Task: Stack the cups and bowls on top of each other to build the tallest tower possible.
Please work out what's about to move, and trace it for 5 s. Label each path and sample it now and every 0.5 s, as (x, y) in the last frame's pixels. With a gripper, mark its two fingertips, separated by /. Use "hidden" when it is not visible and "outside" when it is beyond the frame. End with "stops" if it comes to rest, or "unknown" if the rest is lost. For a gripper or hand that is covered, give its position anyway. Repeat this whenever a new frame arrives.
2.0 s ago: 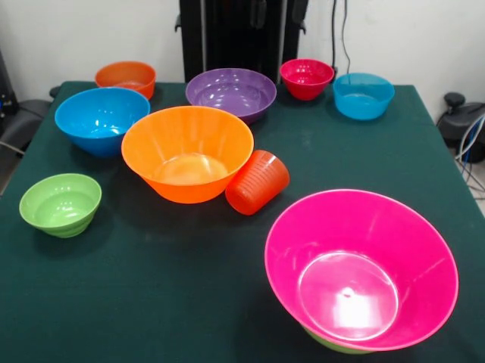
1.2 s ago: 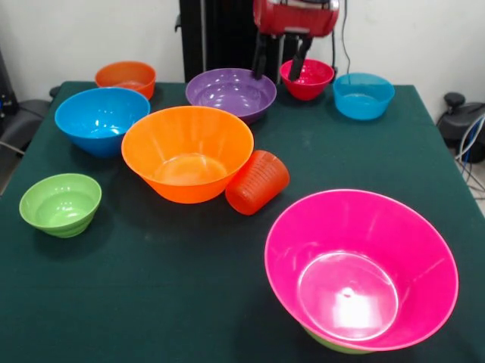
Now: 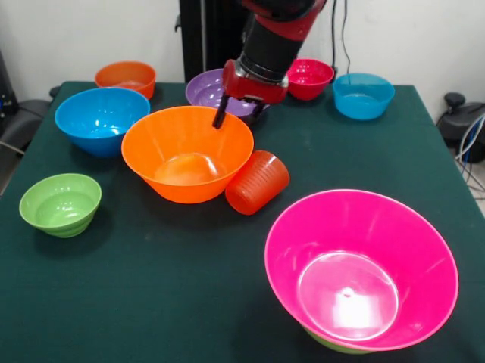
large orange bowl: (188, 154) (189, 154) (189, 153) (197, 134) (189, 136) (187, 137) (186, 139) (186, 143) (184, 135) (183, 126) (183, 125)
ribbed orange cup: (257, 182) (258, 182) (258, 181) (257, 181) (250, 178) (247, 177) (247, 177) (251, 179) (248, 178) (243, 175) (242, 175)
robot gripper: (216, 127)/(247, 132) (205, 127)/(236, 130) (213, 124)/(241, 127) (237, 126)/(247, 128) (235, 125)/(244, 126) (235, 126)/(243, 127) (234, 126)/(242, 126) (236, 128)/(244, 129) (237, 122)/(246, 123) (240, 114)/(249, 116) (245, 109)/(254, 111)

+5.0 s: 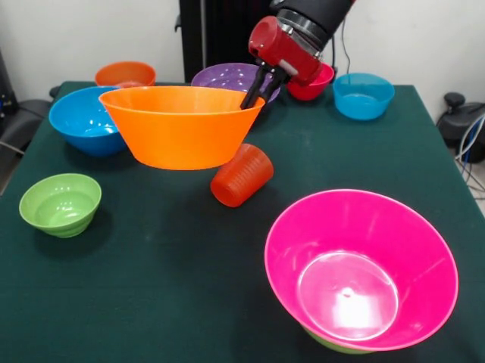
large orange bowl: (183, 125) (197, 127) (228, 130) (285, 137) (312, 140) (310, 141) (298, 139) (286, 136) (283, 135) stops
ribbed orange cup: (242, 175) (242, 175) (244, 173) (248, 170) (251, 168) (248, 167) (234, 161) (177, 152) (145, 143) stops
robot gripper: (245, 109)/(254, 111) (258, 110)/(268, 112) (281, 116)/(290, 117) (320, 123)/(329, 124) (341, 128)/(350, 128) (341, 132)/(349, 133) (331, 136)/(339, 137) (327, 137)/(336, 138) (326, 134)/(335, 136) (326, 135)/(336, 138) (329, 136)/(352, 147)

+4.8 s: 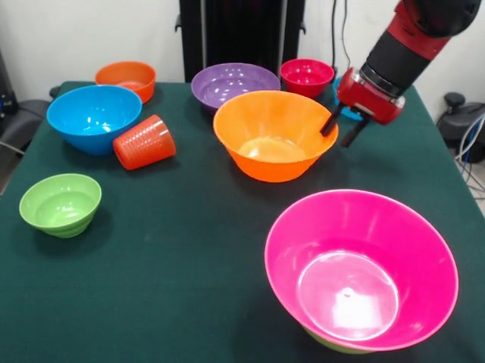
large orange bowl: (275, 135) (289, 133) (296, 135) stops
robot gripper: (324, 135)/(344, 146) (336, 137)/(363, 149) (343, 130)/(374, 143) (346, 113)/(380, 125) (351, 96)/(388, 106) (339, 96)/(379, 105) (300, 109)/(343, 117) (249, 121)/(296, 128) (191, 143)/(241, 148) (134, 162)/(187, 164) (67, 120)/(122, 125)

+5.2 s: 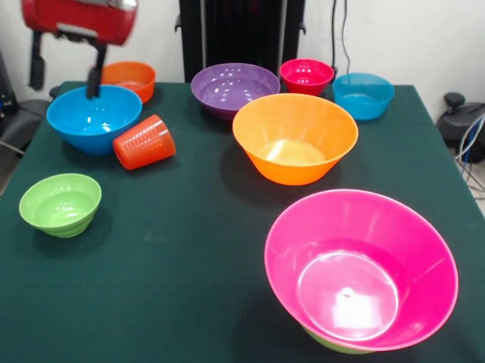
ribbed orange cup: (145, 143) (145, 143) (145, 143) (145, 143) (145, 143) (145, 143) (147, 144) (152, 147) (158, 149) (154, 148) (146, 146)
robot gripper: (36, 88)/(92, 98) (8, 49)/(62, 60) (52, 54)/(99, 62) (115, 62)/(153, 62) (155, 86)/(187, 83) (170, 123)/(200, 117) (156, 123)/(185, 121) (129, 107)/(160, 108) (117, 96)/(150, 98) (114, 93)/(148, 97) (108, 94)/(142, 98)

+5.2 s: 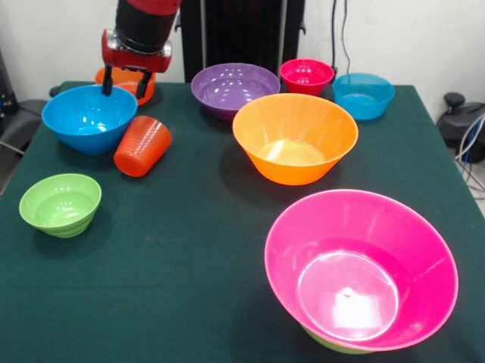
large blue bowl: (90, 119) (90, 119) (108, 113) (114, 112) stops
robot gripper: (106, 95)/(139, 98) (97, 102)/(129, 105) (106, 108)/(137, 111) (108, 108)/(139, 110) (97, 94)/(129, 98) (95, 85)/(129, 91) (122, 84)/(156, 89) (170, 85)/(202, 88) (175, 83)/(207, 87) (160, 78)/(191, 84) (141, 78)/(173, 85)

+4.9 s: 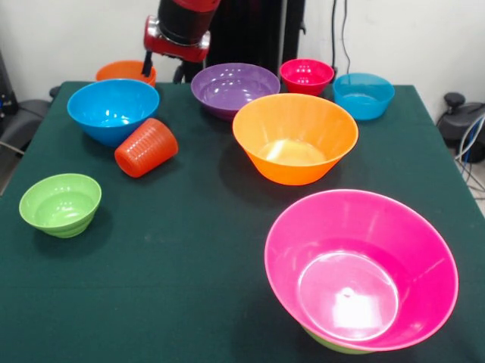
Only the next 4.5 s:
ribbed orange cup: (147, 147) (147, 147) (146, 147) (145, 147) (146, 148) (145, 147) (144, 145) (148, 147) (144, 145) (133, 140)
large blue bowl: (114, 112) (113, 112) (112, 112) (112, 112) (103, 113) (92, 114) (85, 113) (68, 100) (27, 63) (21, 45)
robot gripper: (145, 76)/(177, 83) (134, 90)/(165, 97) (135, 103)/(165, 109) (139, 110)/(166, 115) (135, 115)/(151, 119) (126, 116)/(136, 120) (120, 115)/(129, 118) (106, 103)/(116, 108) (71, 68)/(82, 76) (68, 48)/(81, 54)

